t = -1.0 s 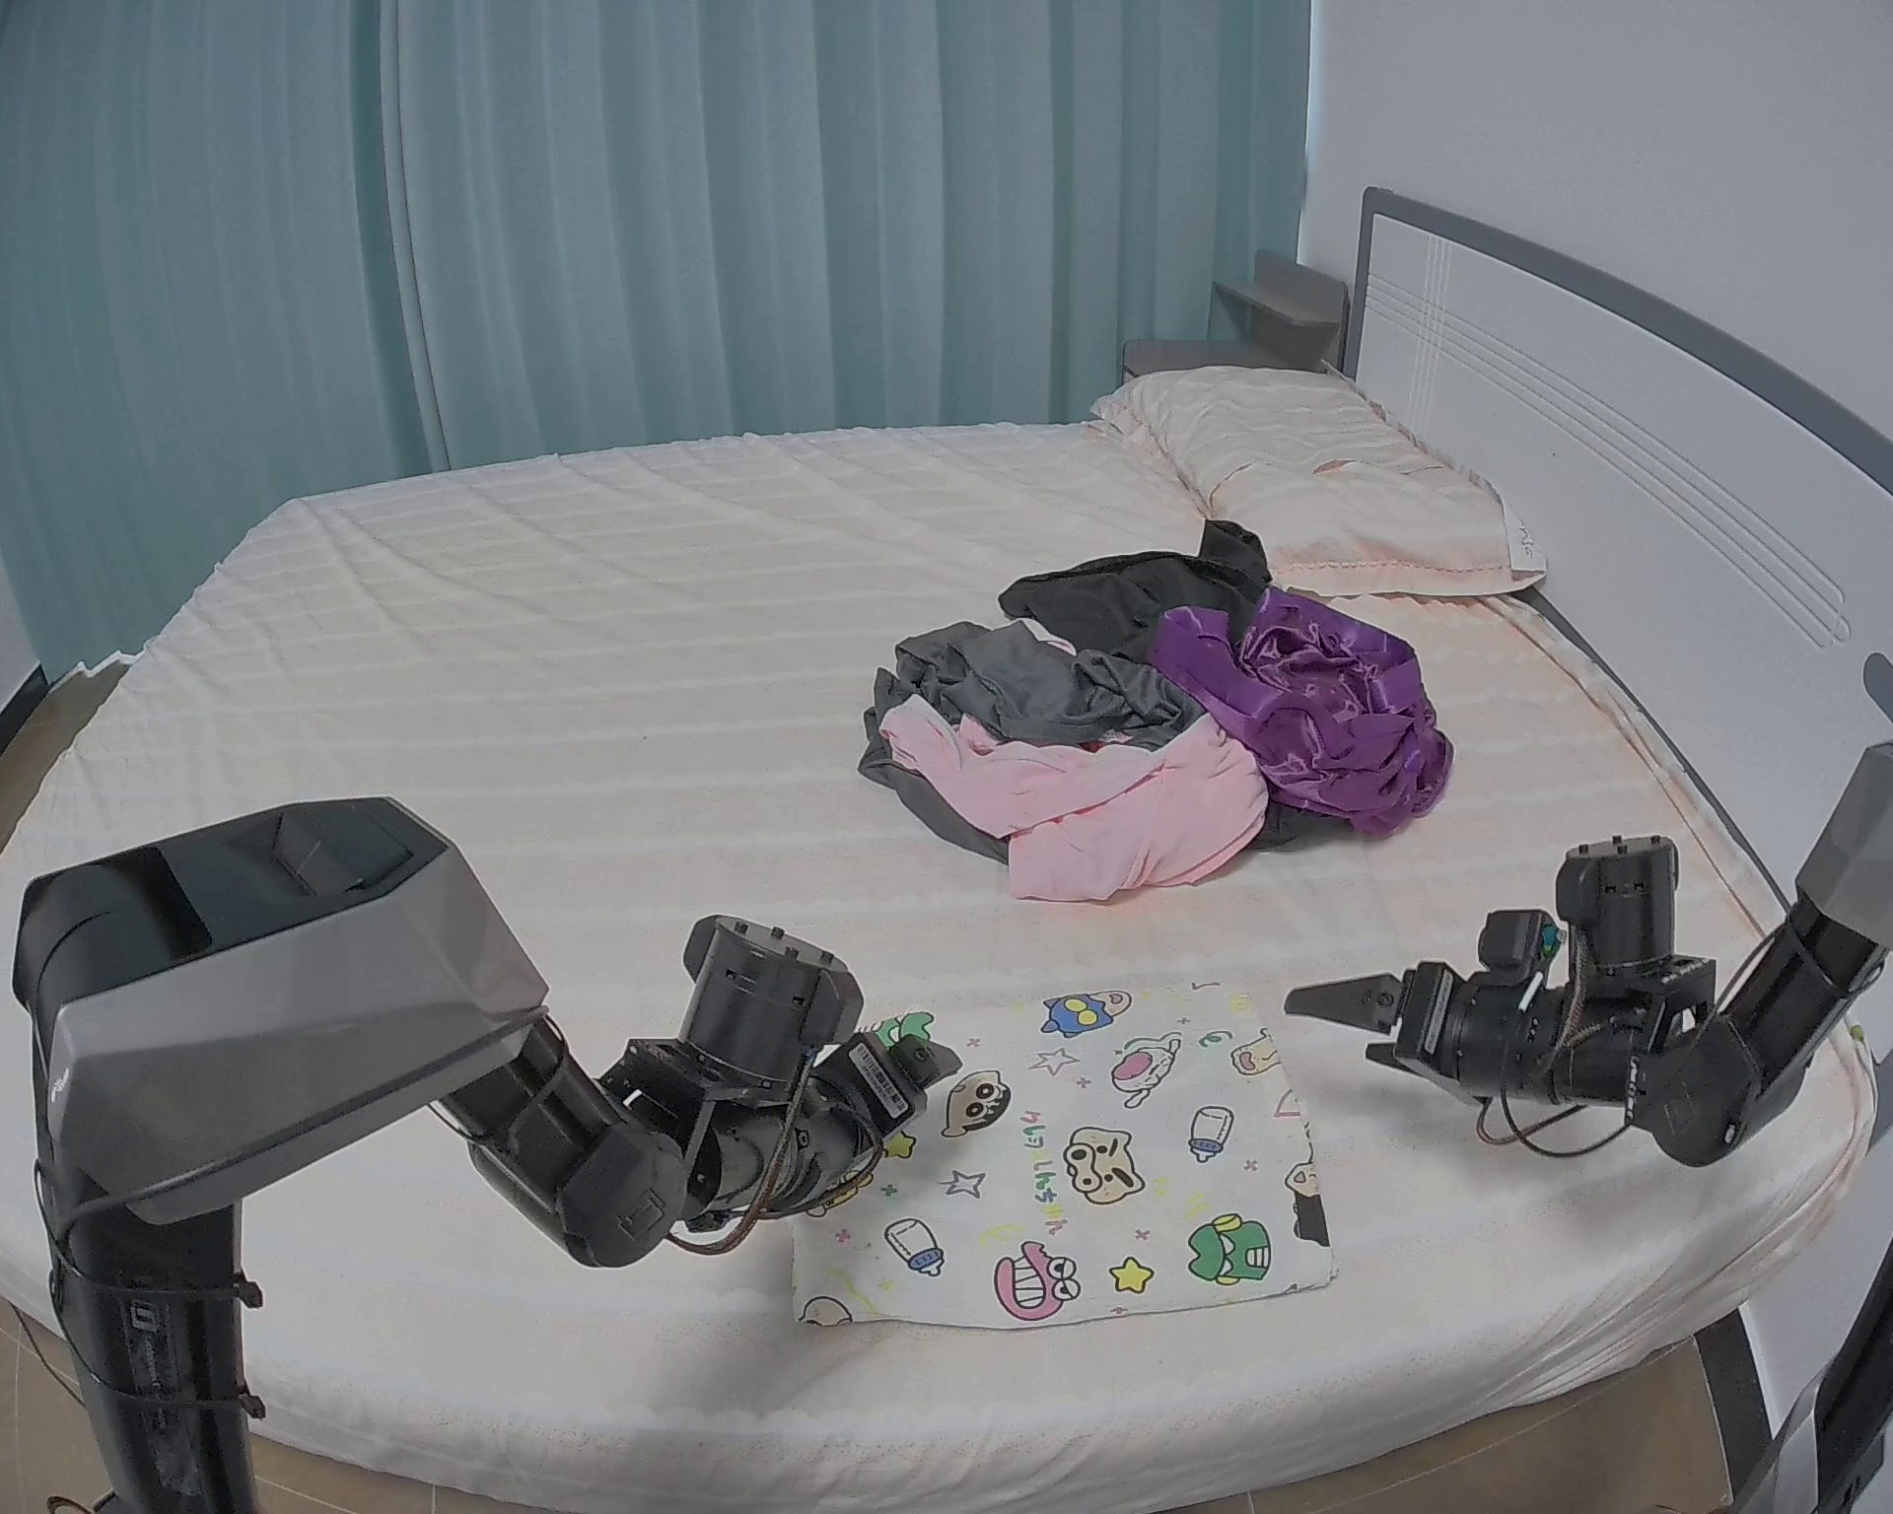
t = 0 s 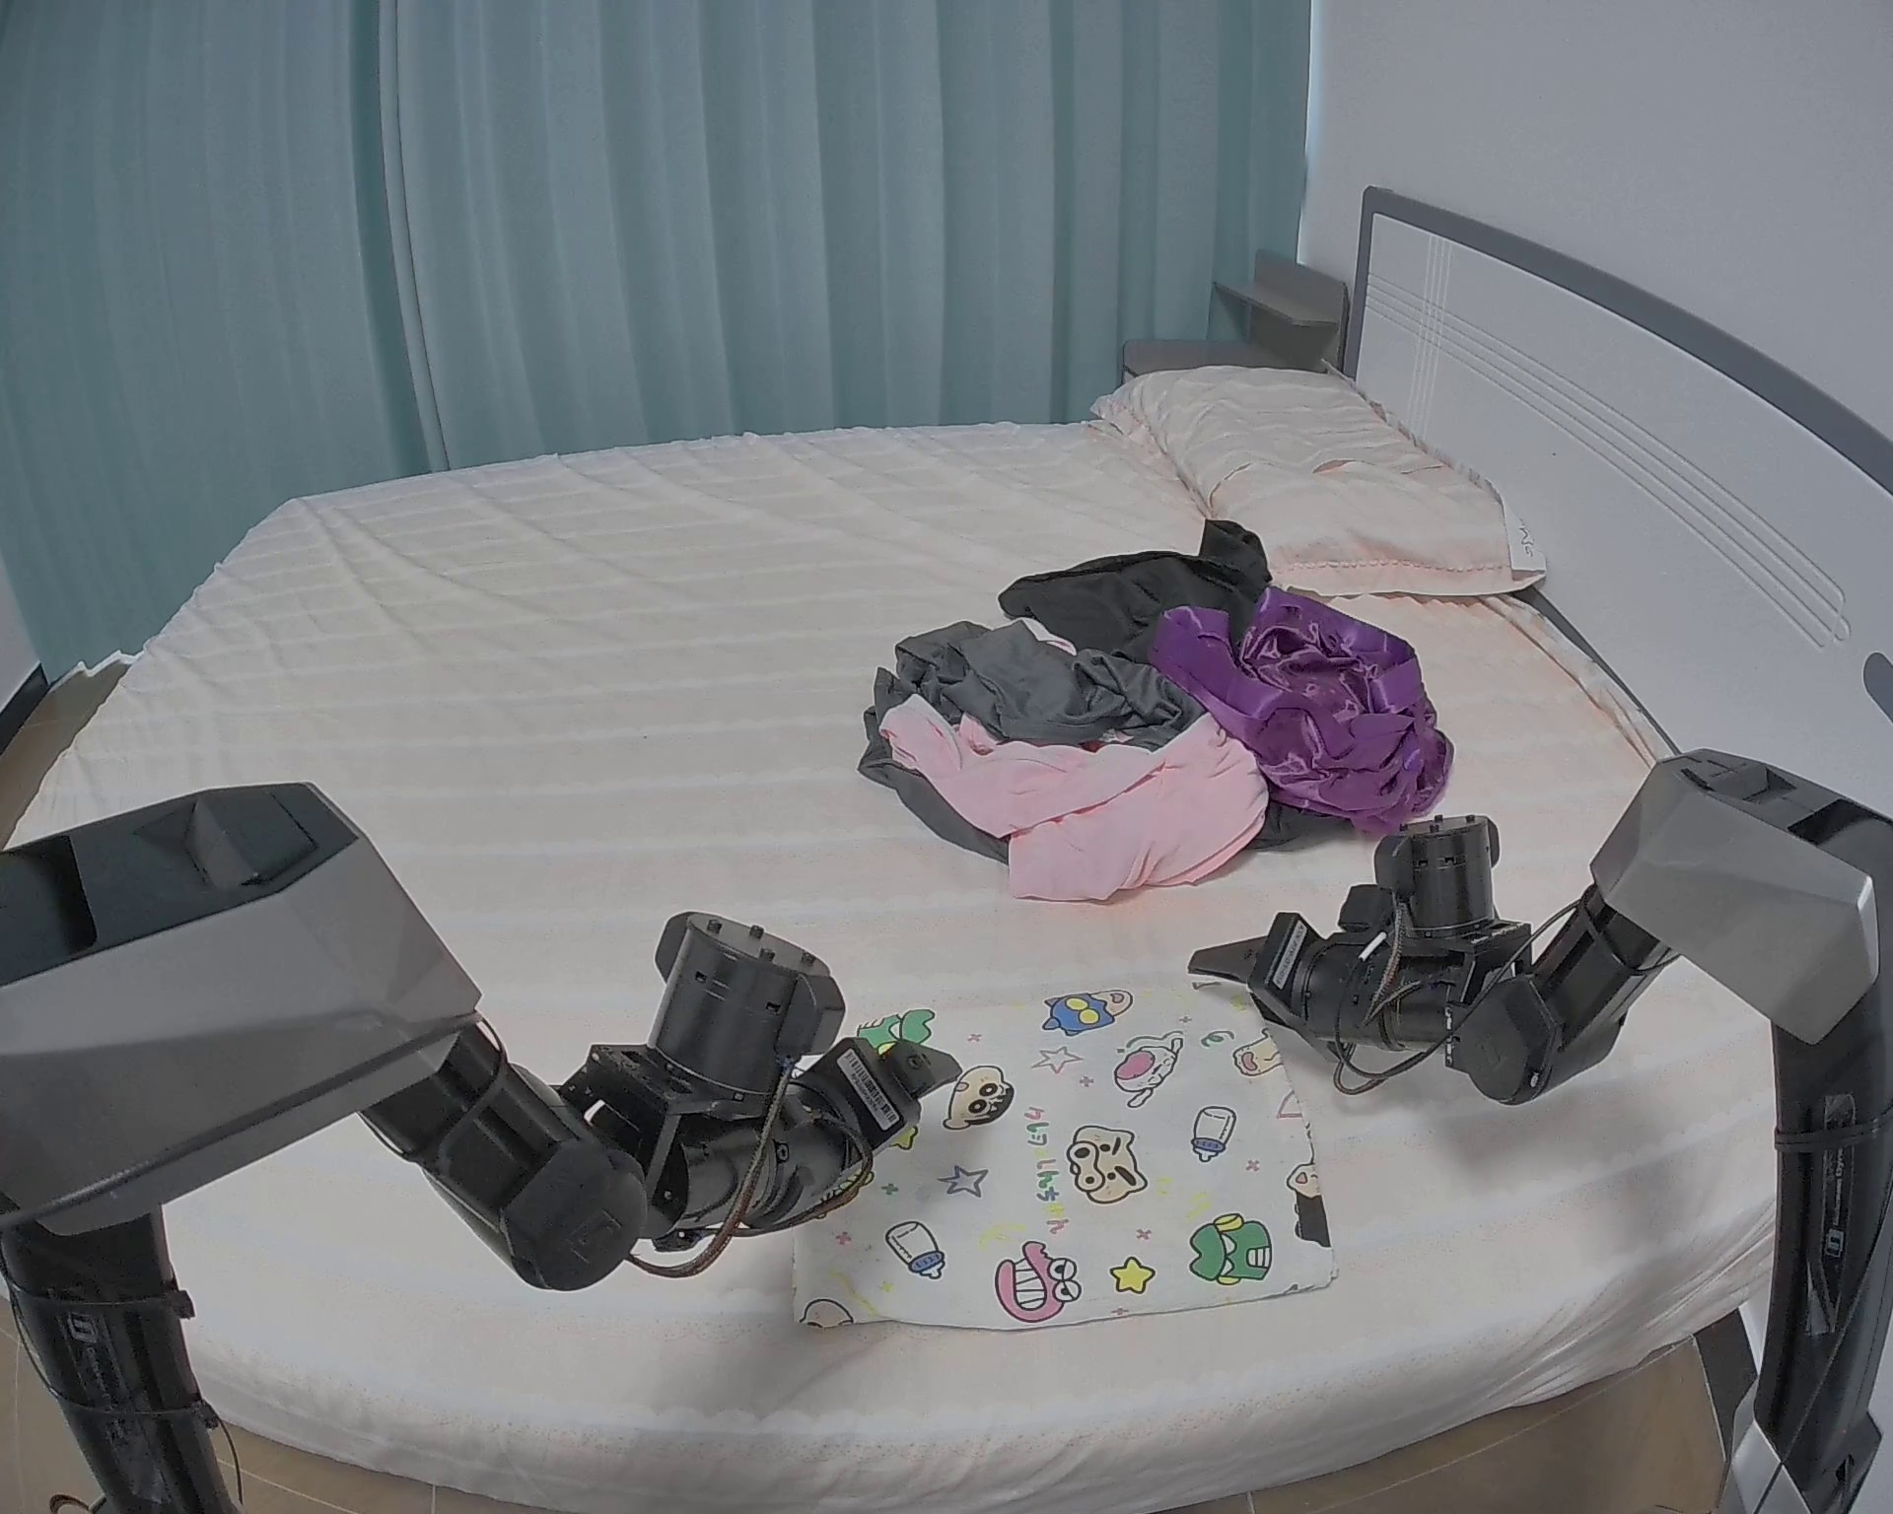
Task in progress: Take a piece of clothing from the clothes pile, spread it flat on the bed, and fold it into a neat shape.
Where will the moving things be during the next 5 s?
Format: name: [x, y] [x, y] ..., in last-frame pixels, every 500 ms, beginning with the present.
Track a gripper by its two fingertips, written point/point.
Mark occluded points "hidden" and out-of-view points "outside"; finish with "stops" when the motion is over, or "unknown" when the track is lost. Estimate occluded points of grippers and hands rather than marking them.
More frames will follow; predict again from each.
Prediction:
robot's left gripper: [832, 1164]/[949, 1071] [840, 1183]/[958, 1093] [827, 1147]/[942, 1052] [679, 999]/[788, 882] [282, 901]/[384, 782] [5, 1020]/[99, 969] outside outside outside/[99, 1242] [74, 1240]/[206, 1317] [47, 1242]/[163, 1280]
robot's right gripper: [1198, 963]/[1236, 996] [1225, 959]/[1229, 963] [1223, 914]/[1296, 983] [1364, 848]/[1439, 918] [1619, 844]/[1681, 887] [1739, 1120]/[1797, 1098] [1750, 1275]/[1828, 1218] [1781, 1275]/[1878, 1213] [1743, 1324]/[1845, 1222] [1771, 1288]/[1867, 1214] [1817, 1237]/outside

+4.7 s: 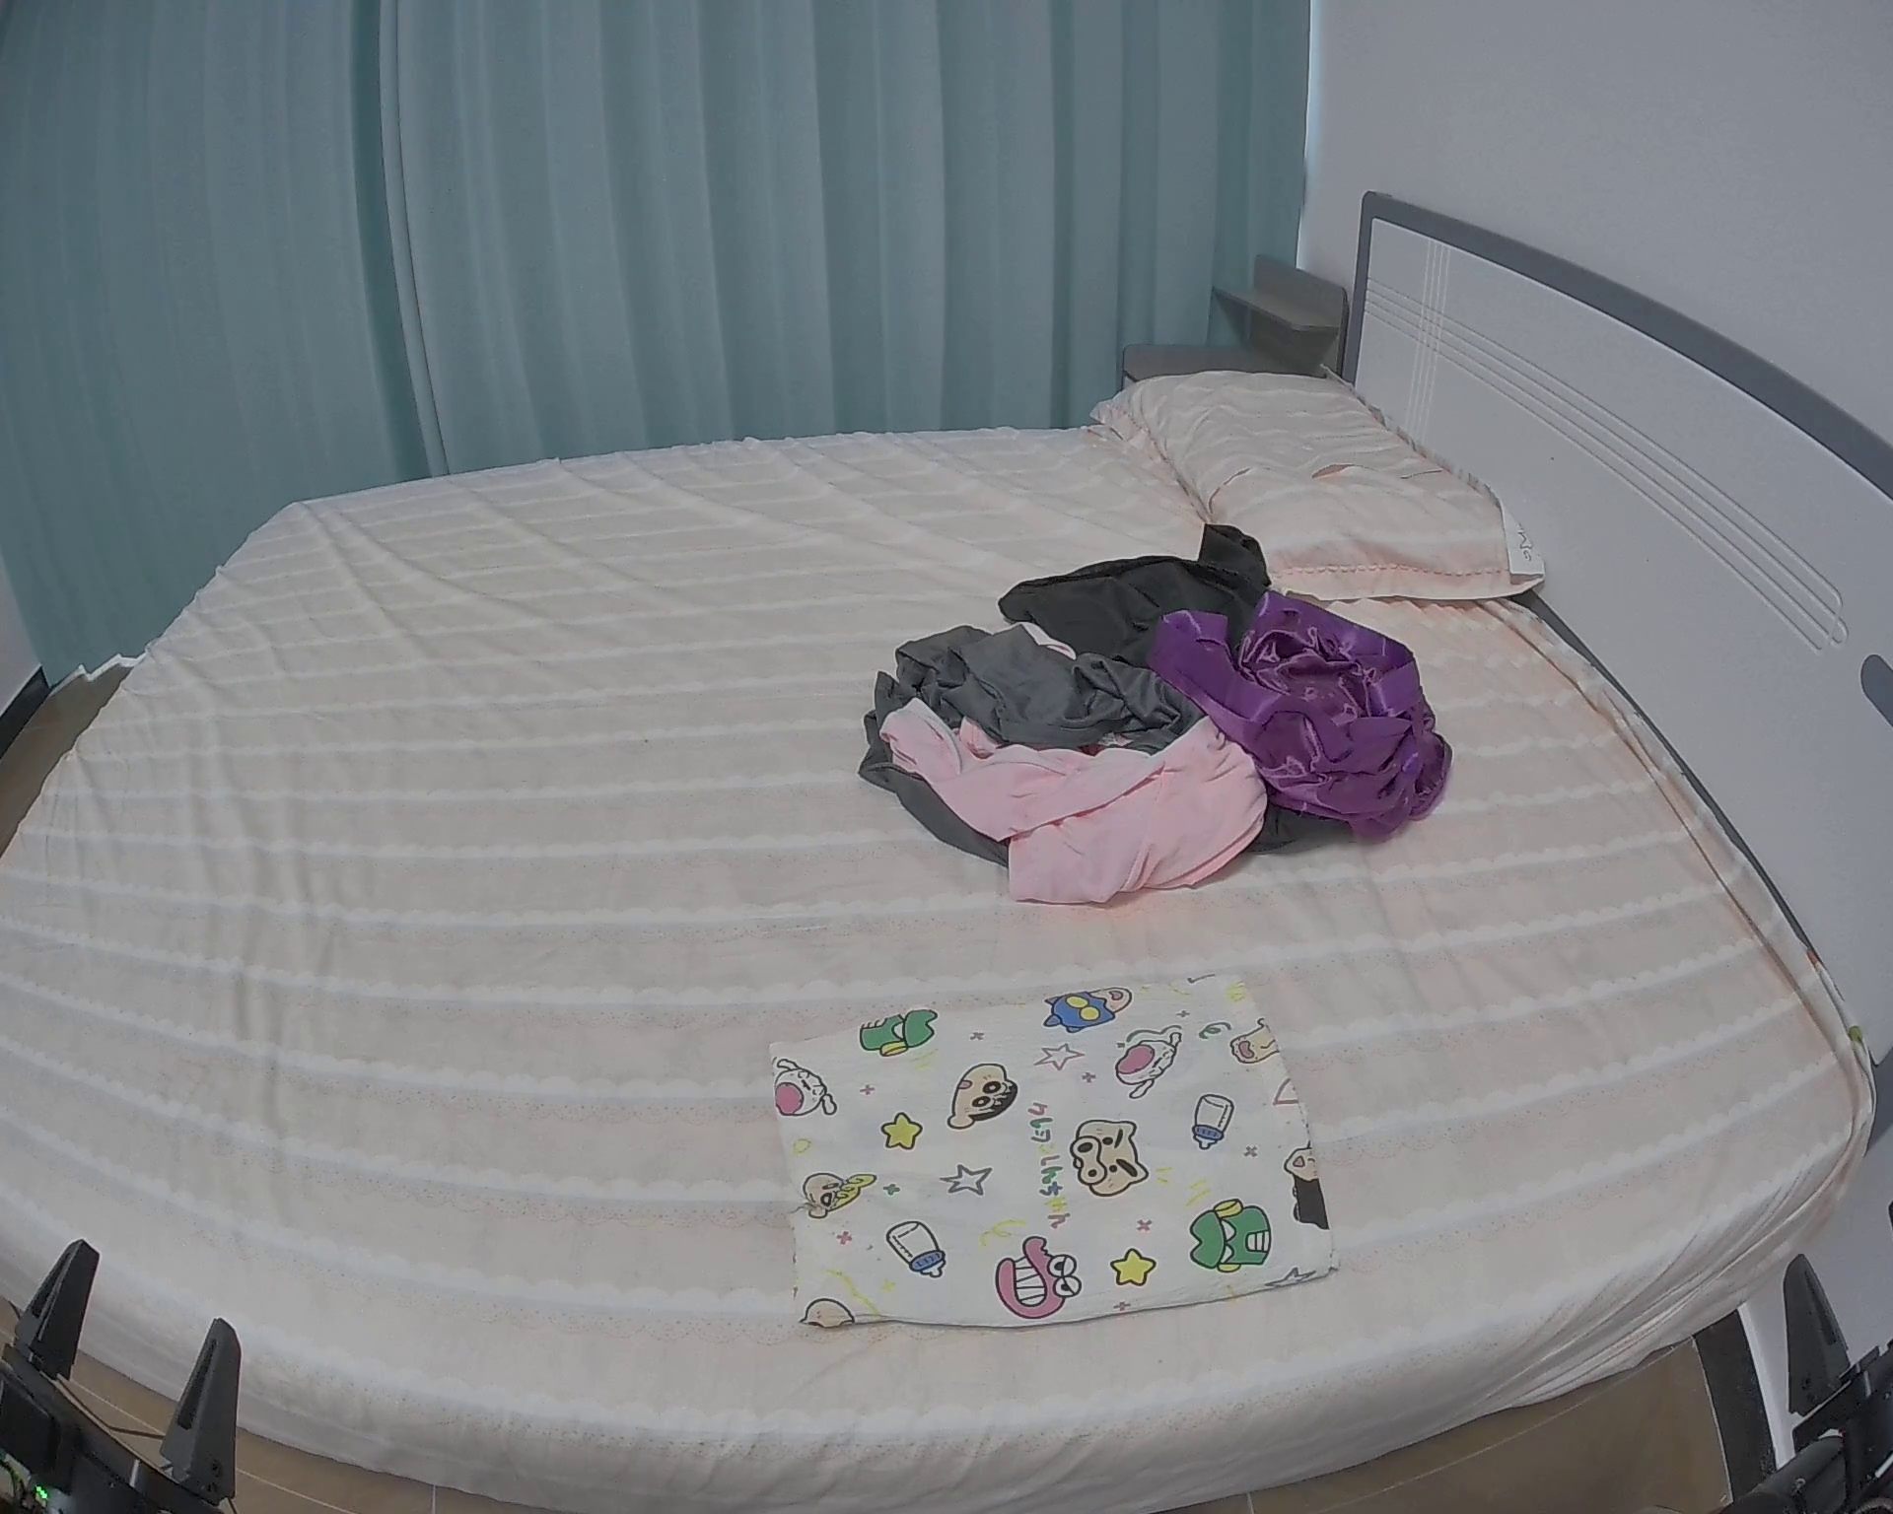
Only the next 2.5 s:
robot's left gripper: [90, 1248]/[222, 1323] [43, 1244]/[158, 1278] [54, 1250]/[168, 1286] [62, 1253]/[181, 1297] [69, 1256]/[196, 1310] [69, 1256]/[196, 1310]
robot's right gripper: [1801, 1254]/outside [1773, 1283]/[1872, 1208] stops

